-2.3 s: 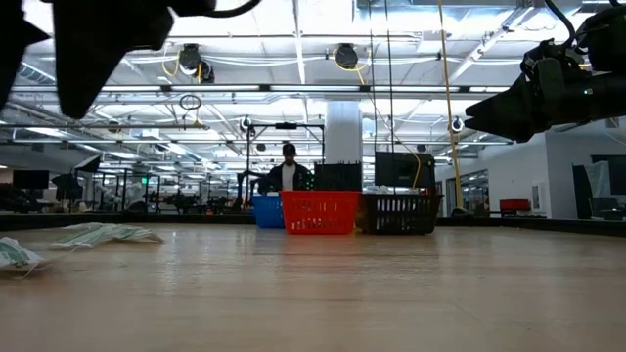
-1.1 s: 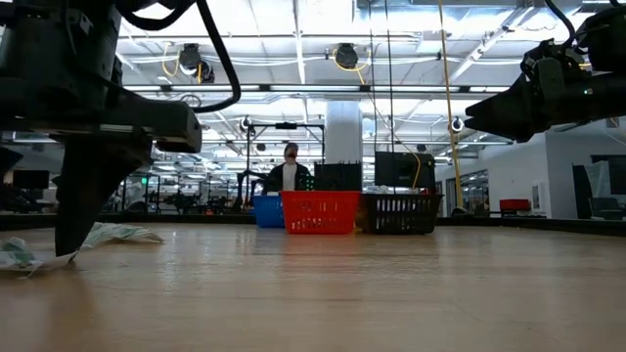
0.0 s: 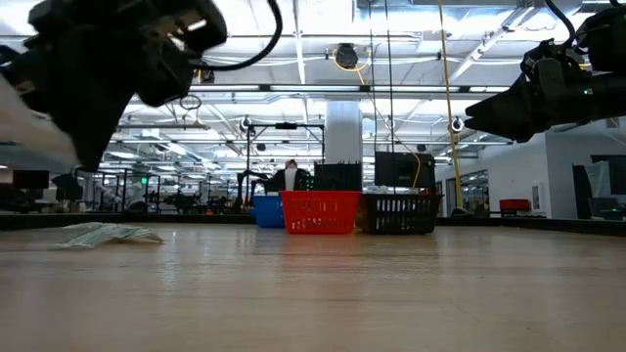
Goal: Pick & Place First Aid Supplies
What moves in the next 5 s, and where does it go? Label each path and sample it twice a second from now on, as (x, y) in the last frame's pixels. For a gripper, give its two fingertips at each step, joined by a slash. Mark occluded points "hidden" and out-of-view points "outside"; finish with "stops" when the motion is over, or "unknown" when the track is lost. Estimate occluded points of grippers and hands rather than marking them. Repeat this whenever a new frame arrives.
white and green bandage packet: (29, 125) (36, 58) (63, 32) (164, 81) (223, 121) (236, 144) (296, 151) (312, 181) hidden hidden hidden
robot's left gripper: (89, 165)/(89, 164) (75, 98)/(75, 98) (105, 66)/(105, 66) (198, 105)/(199, 105) (235, 141)/(235, 141) (238, 152)/(239, 152) (296, 157)/(296, 157) (312, 183)/(312, 183) (316, 192)/(328, 191) (285, 169)/(308, 166) (273, 149)/(291, 147)

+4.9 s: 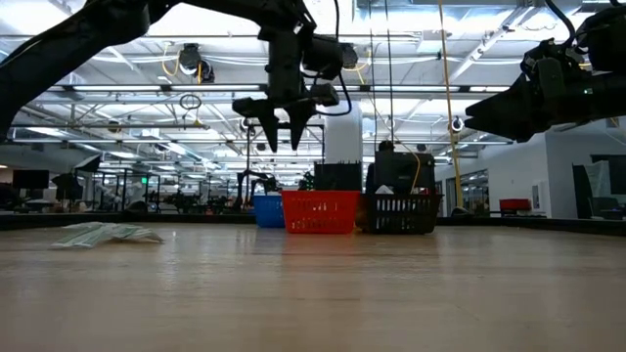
white and green bandage packet: (86, 237) (86, 237) (86, 237) (86, 237) (86, 237) (86, 237) (83, 237) (87, 200) (118, 156) (188, 141) (257, 154)
robot's left gripper: (272, 151)/(290, 149) (260, 151)/(283, 148) (182, 141)/(219, 137) (106, 135)/(150, 133) (78, 160)/(127, 159) (72, 221)/(121, 225) (73, 237)/(99, 240) (96, 211)/(97, 211) (119, 154)/(120, 154) (191, 143)/(191, 143) (268, 154)/(269, 154)

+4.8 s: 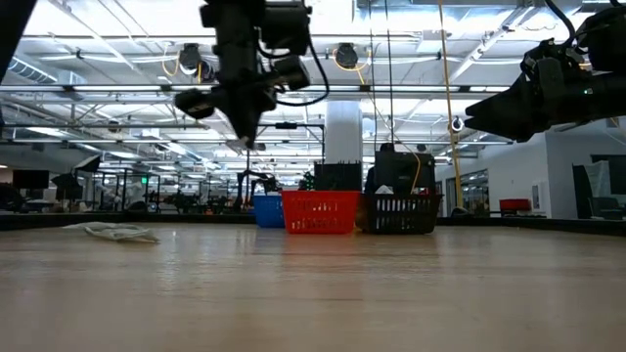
white and green bandage packet: (244, 144) (276, 170) (309, 196) hidden hidden hidden hidden hidden hidden hidden hidden
robot's left gripper: (244, 148)/(244, 147) (297, 158)/(297, 158) (313, 194)/(313, 194) (311, 199)/(324, 195) (302, 196)/(334, 187) (281, 165)/(313, 156) (242, 160)/(280, 154) (150, 159)/(200, 159) (97, 177)/(158, 180) (95, 224)/(155, 228) (90, 235)/(132, 238)

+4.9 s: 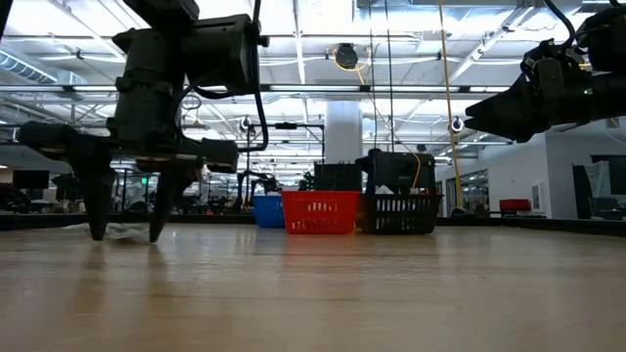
white and green bandage packet: (124, 235) (119, 208) (114, 182) (154, 166) (205, 152) (296, 159) (306, 180) (305, 202) hidden hidden hidden
robot's left gripper: (94, 235)/(147, 239) (101, 236)/(104, 236) (99, 195)/(100, 195) (79, 141)/(79, 141) (194, 153)/(194, 153) (289, 159)/(289, 159) (302, 178)/(303, 178) (298, 195)/(306, 194) (288, 191)/(322, 184) (287, 170)/(320, 160) (277, 159)/(298, 144)

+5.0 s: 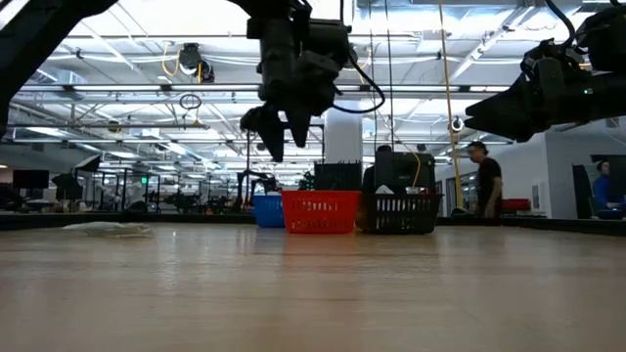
white gauze packet: (104, 228) (104, 228) (104, 228) (105, 228) (106, 229) (105, 229) (103, 228) (102, 228) (104, 226) (110, 202) (118, 172)
robot's left gripper: (277, 159)/(298, 144) (194, 160)/(196, 148) (130, 187)/(120, 184) (123, 215)/(112, 216) (116, 224)/(106, 226) (115, 225)/(115, 225) (120, 198)/(120, 198) (118, 198)/(110, 195) (116, 227)/(98, 229) (108, 230)/(107, 230) (120, 184)/(120, 184)

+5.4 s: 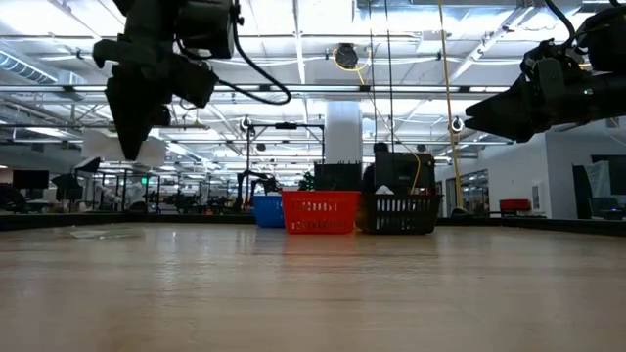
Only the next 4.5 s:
white gauze packet: (123, 148) (218, 155) (285, 162) (310, 184) (316, 201) hidden hidden hidden hidden hidden
robot's left gripper: (129, 160)/(129, 160) (217, 164)/(217, 164) (298, 162)/(298, 162) (315, 184)/(315, 184) (310, 186)/(326, 182) (306, 185)/(326, 175) (296, 175)/(309, 165) (265, 160)/(272, 149) (186, 171)/(187, 160) (127, 200)/(124, 194)

